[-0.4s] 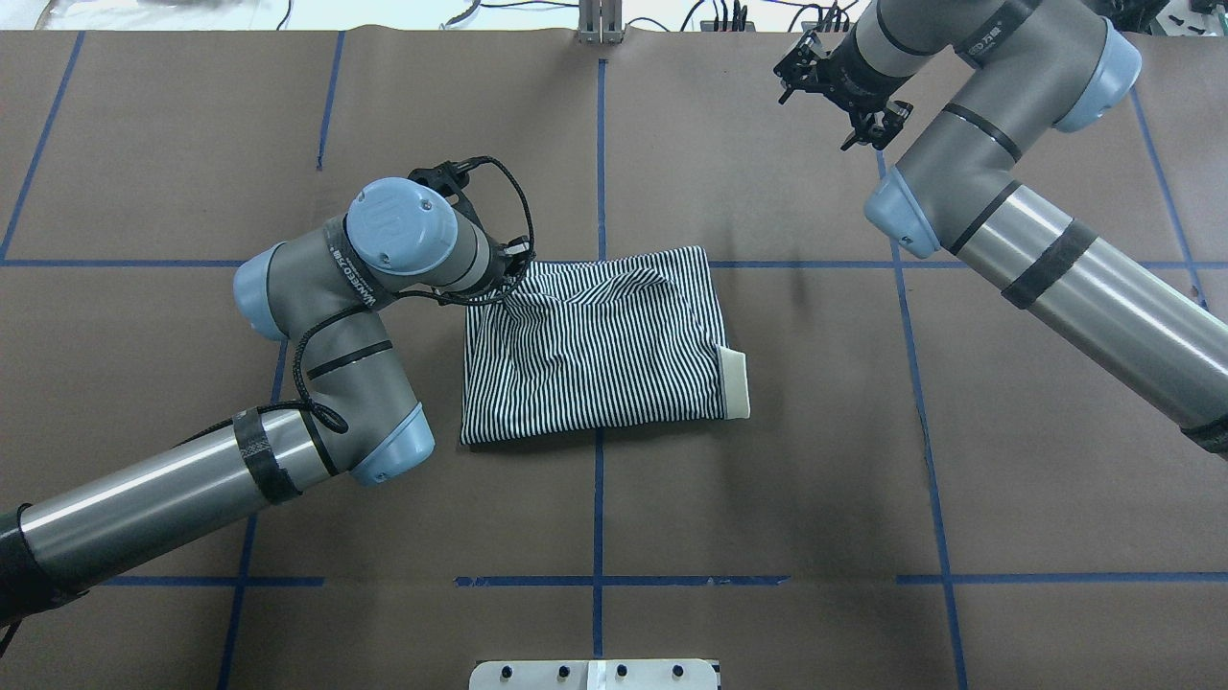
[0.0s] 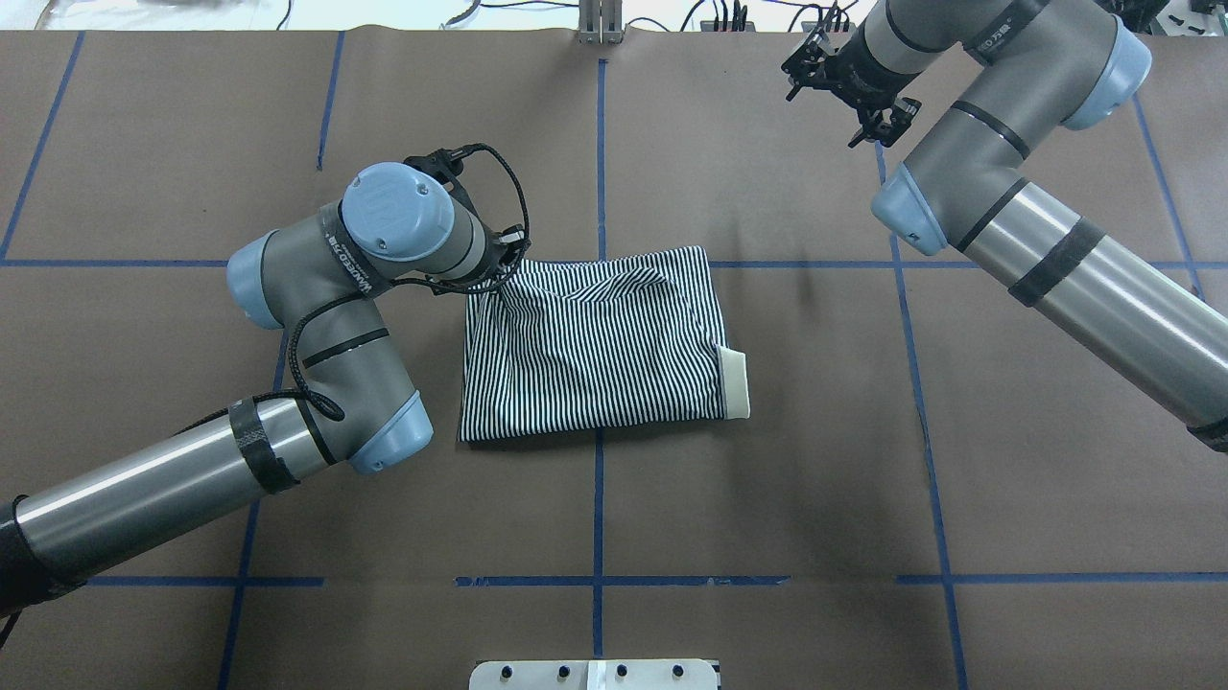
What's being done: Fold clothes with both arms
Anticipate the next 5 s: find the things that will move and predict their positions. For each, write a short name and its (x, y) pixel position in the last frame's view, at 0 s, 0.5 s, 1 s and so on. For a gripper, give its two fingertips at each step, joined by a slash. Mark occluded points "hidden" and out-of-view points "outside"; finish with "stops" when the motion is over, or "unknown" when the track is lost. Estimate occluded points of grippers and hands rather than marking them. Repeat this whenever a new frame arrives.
robot's left gripper: (496, 270)/(498, 269) (477, 245)/(480, 244) (448, 239)/(487, 215) (340, 190)/(409, 162) (78, 129)/(169, 131) outside outside outside outside stops
robot's right gripper: (792, 98)/(849, 140) (798, 101)/(854, 143) (812, 97)/(870, 137) (929, 63)/(992, 101) (1160, 113)/outside outside outside outside outside outside outside

